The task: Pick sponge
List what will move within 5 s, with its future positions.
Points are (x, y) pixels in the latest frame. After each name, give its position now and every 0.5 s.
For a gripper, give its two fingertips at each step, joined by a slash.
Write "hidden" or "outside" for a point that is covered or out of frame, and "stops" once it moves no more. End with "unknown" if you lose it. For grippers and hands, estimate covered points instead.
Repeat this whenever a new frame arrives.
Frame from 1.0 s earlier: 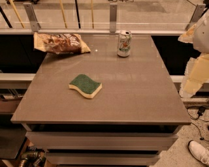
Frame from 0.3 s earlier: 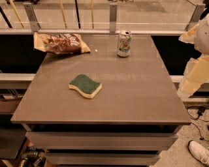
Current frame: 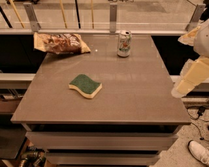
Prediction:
robot gripper: (175, 95)/(179, 40) (163, 95)/(176, 45) (150, 100)/(167, 54) (135, 105)/(155, 61) (122, 107)/(144, 64) (114, 105)/(136, 64) (103, 106)/(125, 66) (91, 108)/(115, 70) (81, 109)/(107, 72) (75, 107)/(101, 70) (73, 105)/(98, 70)

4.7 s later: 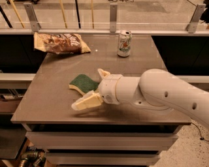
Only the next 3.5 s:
green and yellow sponge: (85, 86) (85, 86) (84, 86) (82, 86) (81, 86) (81, 84) (83, 79) (87, 71)
robot gripper: (73, 106)/(99, 70) (72, 105)/(97, 70) (73, 101)/(93, 72) (74, 95)/(88, 76) (74, 92)/(85, 77) (74, 90)/(85, 75) (77, 84)/(88, 70) (84, 76)/(92, 61)

